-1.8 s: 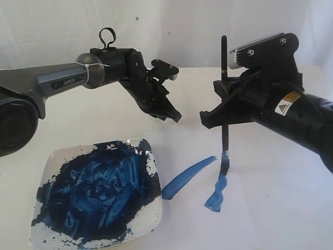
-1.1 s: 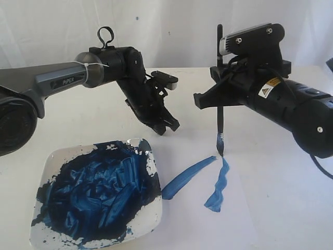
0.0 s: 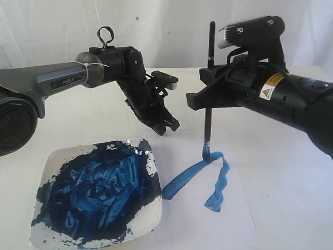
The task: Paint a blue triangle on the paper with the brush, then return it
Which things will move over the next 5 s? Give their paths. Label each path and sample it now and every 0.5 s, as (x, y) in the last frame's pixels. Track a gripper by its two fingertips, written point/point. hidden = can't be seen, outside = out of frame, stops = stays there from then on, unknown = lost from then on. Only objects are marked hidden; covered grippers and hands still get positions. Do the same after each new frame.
black paintbrush: (209, 91) (224, 87) (211, 103) (184, 110) (179, 121) (191, 129) (216, 133) (270, 142) (269, 119) (272, 108) (276, 108)
robot's left gripper: (162, 133)/(164, 134) (162, 133)/(164, 134) (162, 133)/(164, 134) (162, 133)/(164, 134) (162, 133)/(164, 134) (162, 133)/(164, 134) (162, 133)/(164, 134) (162, 133)/(164, 134) (162, 133)/(164, 134) (166, 124)/(167, 124) (168, 116)/(169, 117)
robot's right gripper: (203, 72)/(209, 70) (217, 65)/(223, 62) (200, 82)/(207, 79) (176, 88)/(182, 86) (169, 97)/(176, 94) (181, 114)/(187, 111) (210, 130)/(217, 126) (257, 143)/(264, 139) (255, 115)/(262, 110) (264, 97)/(272, 92) (265, 100)/(273, 96)

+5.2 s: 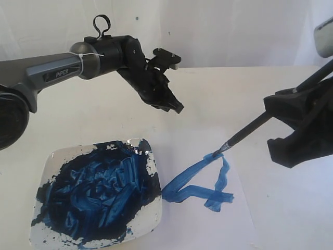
black paintbrush: (276, 109) (266, 117) (265, 115) (264, 115) (264, 115) (260, 110) (240, 105) (210, 112) (196, 121) (190, 124) (184, 137)
robot's left gripper: (169, 106)/(170, 107) (161, 83)/(162, 84) (148, 61)/(149, 62) (123, 34)/(125, 35) outside outside outside outside outside outside outside
robot's right gripper: (265, 104)/(273, 99) (255, 110)/(262, 106) (254, 108)/(261, 103) (254, 108)/(261, 103) (254, 108)/(261, 103) (252, 109)/(260, 105) (238, 87)/(246, 84) (203, 103)/(210, 101) (195, 111)/(202, 111) (194, 111)/(201, 112) (195, 133)/(201, 136)

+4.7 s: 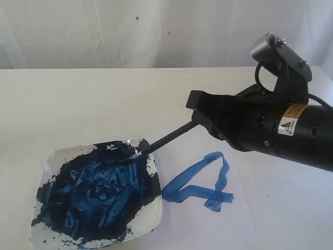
black paintbrush: (190, 126) (181, 144) (171, 163) (165, 173) (160, 177) (155, 181) (151, 182) (134, 186) (130, 186) stops
white square dish of blue paint: (97, 194) (97, 194) (97, 194) (98, 198) (99, 205) (101, 212) stops
robot's right gripper: (194, 112)/(201, 115) (194, 143)/(200, 147) (182, 159)/(189, 162) (178, 151)/(184, 154) (175, 146)/(182, 149) (161, 147)/(167, 150) (156, 145)/(161, 147) (154, 141)/(162, 145) (150, 137)/(160, 142) (151, 112)/(161, 115) (187, 104)/(198, 106)

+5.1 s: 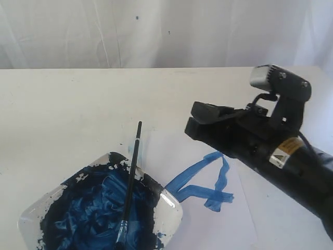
robot's right gripper: (195, 108)/(207, 109) (275, 102)/(280, 100) (304, 154)/(304, 154) (302, 157)/(302, 157) (323, 141)/(323, 141) outside outside outside outside outside outside

